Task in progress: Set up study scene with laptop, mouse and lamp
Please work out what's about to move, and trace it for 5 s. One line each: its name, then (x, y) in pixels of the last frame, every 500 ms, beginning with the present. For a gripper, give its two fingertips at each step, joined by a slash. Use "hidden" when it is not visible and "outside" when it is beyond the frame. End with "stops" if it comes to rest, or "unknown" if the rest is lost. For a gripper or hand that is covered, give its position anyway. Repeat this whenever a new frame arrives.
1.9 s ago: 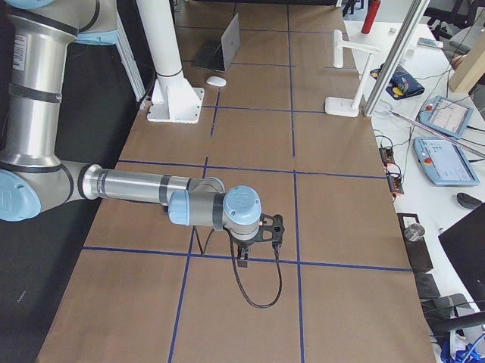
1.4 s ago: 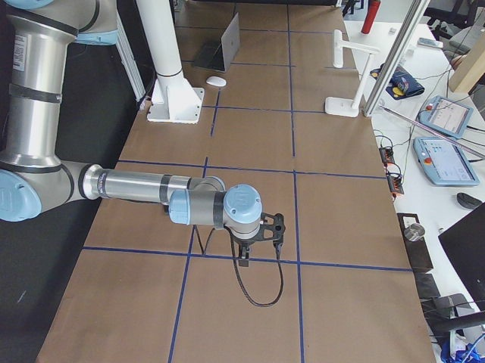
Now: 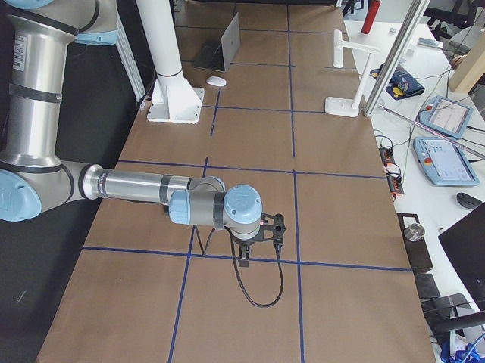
robot's left gripper: outside outside outside outside outside outside/(254, 3) (234, 7)/(247, 11) (228, 15)/(242, 18) (224, 19)/(238, 22) (221, 23)/(235, 27) (224, 25)/(234, 28)
robot's right gripper: (248, 231)/(246, 259) (248, 231)/(246, 259) (249, 230)/(247, 258) (250, 229)/(248, 257) (255, 224)/(254, 252) (255, 223)/(254, 251) (257, 221)/(255, 248) (257, 219)/(256, 247) (258, 219)/(257, 246) (260, 217)/(259, 245) (262, 216)/(261, 244)

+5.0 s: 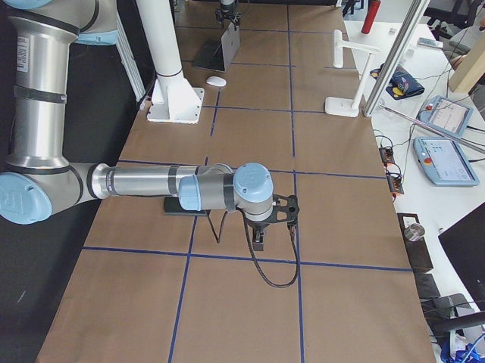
grey laptop: (221, 48) (230, 44) (240, 40) (253, 41) (274, 51) (284, 67) (285, 81) (284, 95) (284, 98) stops
robot's left gripper: (223, 25)/(234, 28) (229, 26)/(232, 27) (241, 15)/(241, 15) (265, 11)/(266, 11) (287, 21)/(288, 21) (298, 33)/(299, 32) (298, 52)/(299, 52) (298, 65)/(299, 65) (299, 72)/(300, 71) (294, 71)/(304, 70) (286, 62)/(304, 60)

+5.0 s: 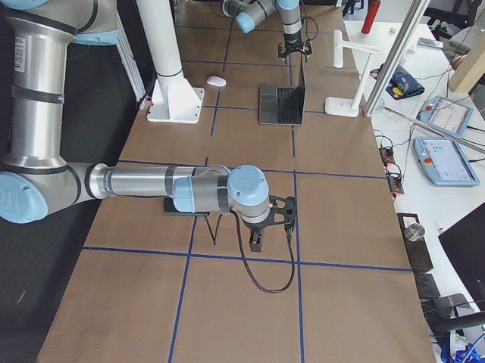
black mouse pad: (187, 204) (187, 204) (187, 204) (187, 204) (187, 204) (187, 204) (187, 204) (189, 204) (192, 201) (196, 196) (200, 190)
robot's left gripper: (287, 63)/(305, 61) (274, 49)/(291, 50) (263, 38)/(276, 41) (253, 39)/(263, 44) (242, 41)/(248, 47) (238, 42)/(244, 49) stops
robot's right gripper: (262, 216)/(259, 244) (265, 205)/(261, 232) (257, 185)/(253, 209) (240, 182)/(235, 203) (222, 184)/(216, 204) (211, 186)/(205, 205) (199, 195)/(194, 213) (194, 202)/(188, 220) (192, 209)/(187, 223) (191, 213)/(190, 216) (196, 207)/(196, 207)

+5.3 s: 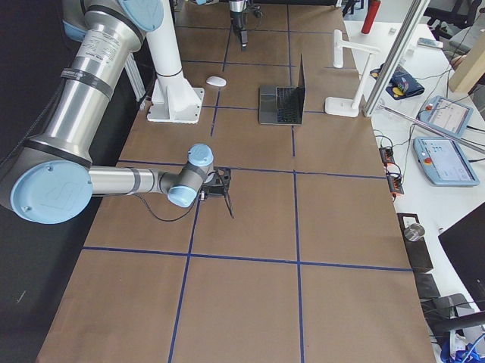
black mouse pad: (203, 187) (225, 162) (241, 150) (252, 143) (264, 137) (270, 135) stops
robot's left gripper: (238, 42)/(243, 50) (238, 42)/(243, 49) (238, 41)/(243, 49) (238, 41)/(243, 49) (238, 41)/(243, 49) (237, 42)/(241, 50) (232, 46)/(233, 55) (223, 55)/(222, 64) (219, 66)/(217, 75) (219, 72)/(216, 81) (218, 73)/(215, 82)
robot's right gripper: (208, 193)/(207, 193) (230, 165)/(230, 166) (249, 151)/(249, 152) (266, 138)/(266, 138) (272, 136)/(272, 136) (277, 132)/(276, 141) (284, 125)/(282, 143) (281, 125)/(282, 141) (282, 136)/(286, 153) (284, 148)/(289, 166) (281, 154)/(287, 173)

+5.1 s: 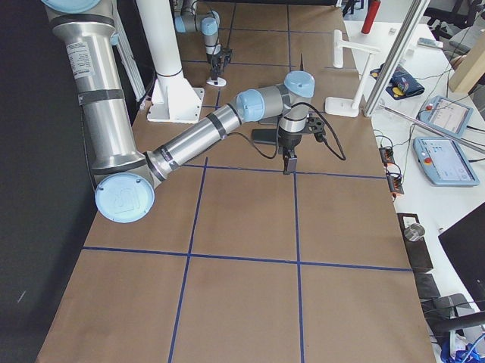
white computer mouse: (216, 81) (216, 81) (216, 81) (219, 78) (222, 75) (234, 83) (245, 93) (253, 104) (259, 117) (263, 124) (267, 131)
robot's left gripper: (218, 73)/(215, 83) (218, 74)/(215, 84) (218, 75)/(215, 84) (218, 76)/(216, 83) (222, 71)/(220, 77) (235, 79)/(234, 85) (247, 90)/(246, 96) (255, 100)/(255, 107) (261, 113)/(262, 120) (267, 123)/(268, 130) (268, 128)/(270, 135)
robot's right gripper: (281, 155)/(286, 174) (281, 156)/(286, 175) (282, 156)/(287, 175) (283, 156)/(288, 175) (281, 164)/(287, 184) (269, 184)/(275, 207) (260, 196)/(264, 220) (262, 197)/(267, 223) (253, 217)/(256, 243) stops

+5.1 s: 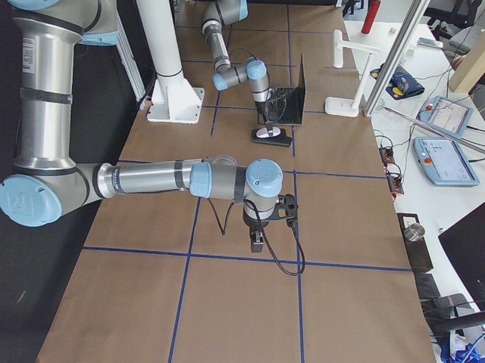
robot's left gripper: (268, 128)/(270, 135) (271, 124)/(273, 133) (272, 116)/(275, 125) (263, 93)/(265, 100) (263, 63)/(263, 71) (266, 42)/(264, 50) (268, 21)/(264, 29) (270, 1)/(266, 8) outside outside outside
robot's right gripper: (252, 220)/(254, 247) (253, 220)/(255, 246) (254, 220)/(256, 246) (253, 231)/(255, 258) (256, 243)/(258, 271) (257, 242)/(259, 270) stops

